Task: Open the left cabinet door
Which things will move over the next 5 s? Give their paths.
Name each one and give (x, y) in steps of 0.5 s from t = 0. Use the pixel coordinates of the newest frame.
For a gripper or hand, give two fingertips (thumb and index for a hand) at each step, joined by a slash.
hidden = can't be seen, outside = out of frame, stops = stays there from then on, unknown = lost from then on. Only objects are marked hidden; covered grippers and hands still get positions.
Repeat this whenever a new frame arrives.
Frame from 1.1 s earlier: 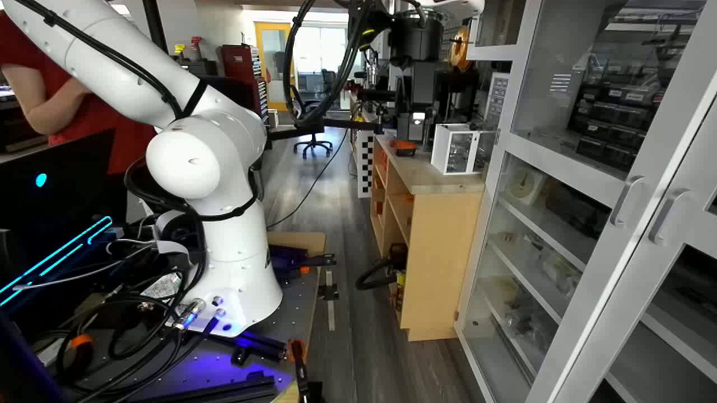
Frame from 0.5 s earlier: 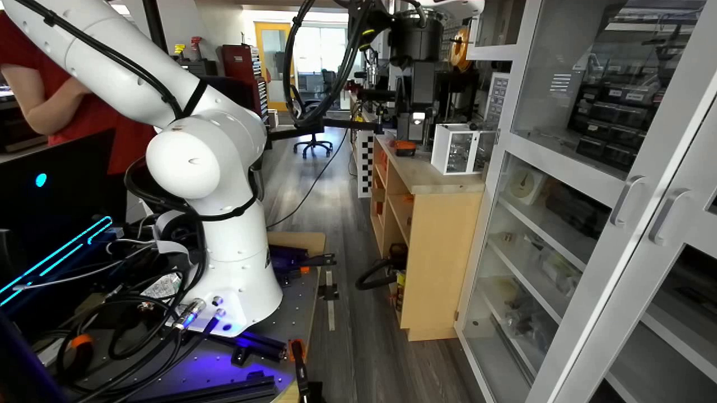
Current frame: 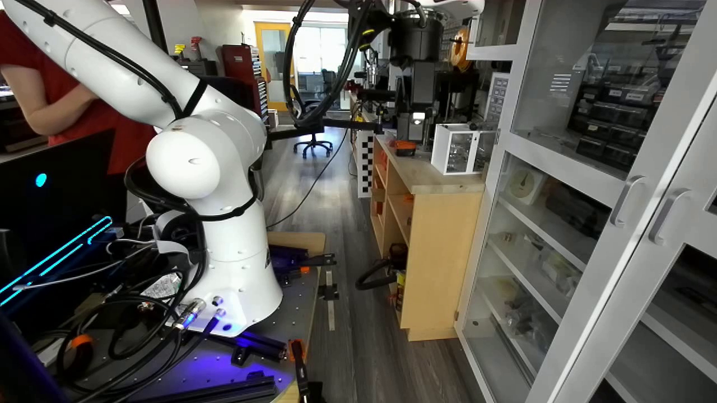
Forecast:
human hand: outside outside outside outside outside outside outside (118, 53)/(130, 61) (131, 63)/(145, 71) (149, 70)/(162, 78) (168, 76)/(180, 86)
gripper: (416, 141)/(405, 140) (416, 141)/(405, 140) (427, 151)/(413, 148) (428, 152)/(414, 149) (456, 149)/(438, 145) (491, 159)/(468, 151) (519, 167)/(495, 155) (523, 167)/(499, 156) (526, 171)/(501, 159) (543, 179)/(517, 165) (568, 185)/(539, 171)

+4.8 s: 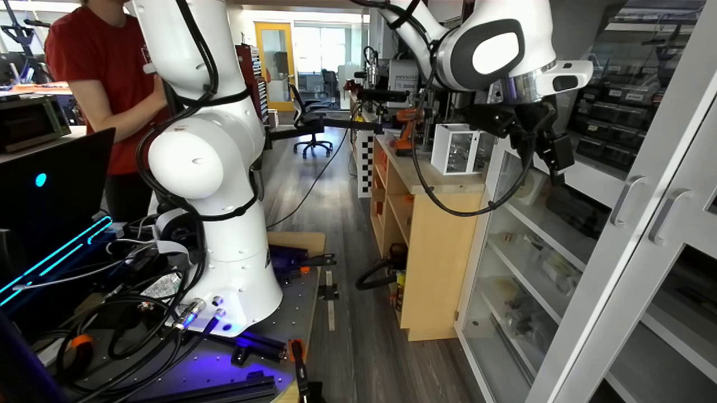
gray glass-paneled cabinet door: (571, 188) (571, 188) (571, 188) (571, 188) (571, 188) (571, 188) (571, 188) (569, 187) (558, 186) (536, 186) (524, 186)
human hand: (161, 73)/(174, 83) (177, 81)/(190, 90) (189, 84)/(201, 93) (194, 85)/(205, 94) (194, 85)/(206, 95) (191, 84)/(203, 94) (176, 79)/(188, 88) (150, 70)/(163, 78) (128, 58)/(145, 66) (124, 45)/(140, 54) (118, 40)/(134, 50)
gripper: (558, 183)/(530, 169) (583, 188)/(553, 173) (601, 198)/(569, 181) (622, 205)/(586, 189) (635, 211)/(597, 194) (634, 212)/(608, 201) (629, 207)/(622, 204) (623, 207)/(616, 204) (592, 206)/(586, 203) (548, 202)/(544, 199) (513, 181)/(502, 175)

